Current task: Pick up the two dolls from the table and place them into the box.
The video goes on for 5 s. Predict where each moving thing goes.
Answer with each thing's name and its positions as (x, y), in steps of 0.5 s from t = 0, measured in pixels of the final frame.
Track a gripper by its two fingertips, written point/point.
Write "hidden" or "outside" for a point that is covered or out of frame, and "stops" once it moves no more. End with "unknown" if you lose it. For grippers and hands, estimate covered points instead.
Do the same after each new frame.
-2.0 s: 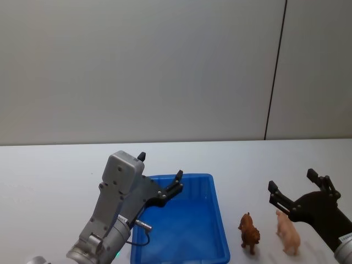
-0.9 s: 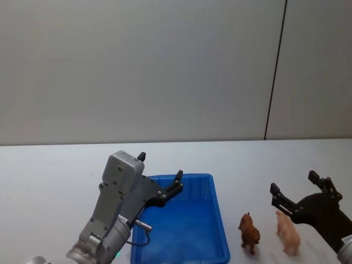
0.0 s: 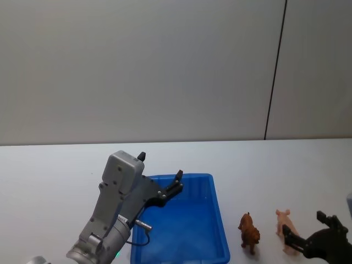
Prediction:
pink toy pig: (288, 232) (288, 232) (287, 227) (285, 215) (264, 186) (219, 185) (186, 223) (173, 238) stops
robot's right gripper: (285, 229)/(317, 216) (278, 241)/(308, 230) (278, 243)/(295, 238) (280, 227)/(292, 223) (260, 200)/(272, 195) (217, 200)/(227, 193) (189, 214)/(210, 198) (210, 212)/(238, 193) (235, 219)/(264, 202) (242, 235)/(270, 219) (241, 237)/(260, 226)

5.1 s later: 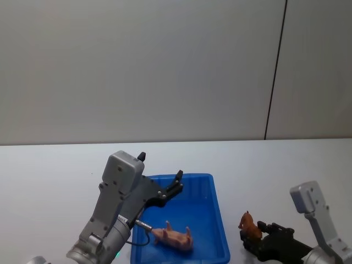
pink toy pig: (173, 238) (173, 238) (173, 238) (171, 238) (166, 236) stops
brown toy lion: (250, 230) (244, 208) (231, 194) (196, 211) (168, 221) stops
robot's left gripper: (143, 153)/(178, 171) (143, 153)/(178, 171) (143, 153)/(178, 171) (143, 153)/(178, 171) (143, 153)/(178, 171) (143, 153)/(178, 171) (129, 161)/(165, 178) (97, 195)/(135, 207) (81, 224)/(118, 231) (75, 237)/(112, 243) (80, 241)/(109, 246)
robot's right gripper: (242, 235)/(258, 226) (245, 218)/(257, 212) (227, 193)/(239, 185) (195, 197)/(214, 185) (200, 202)/(228, 184) (233, 205)/(261, 186) (244, 207)/(272, 187) (248, 208)/(276, 188) stops

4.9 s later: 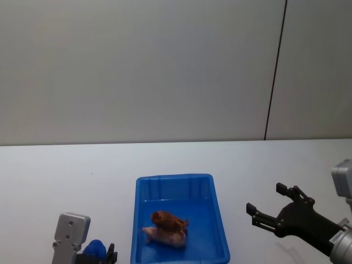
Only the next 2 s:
blue egg-shaped toy: (95, 252) (96, 246) (110, 220) (141, 193) hidden
robot's left gripper: (79, 240)/(110, 245) (86, 239)/(104, 242) (104, 209)/(118, 213) (146, 176)/(160, 182) (175, 158)/(204, 174)

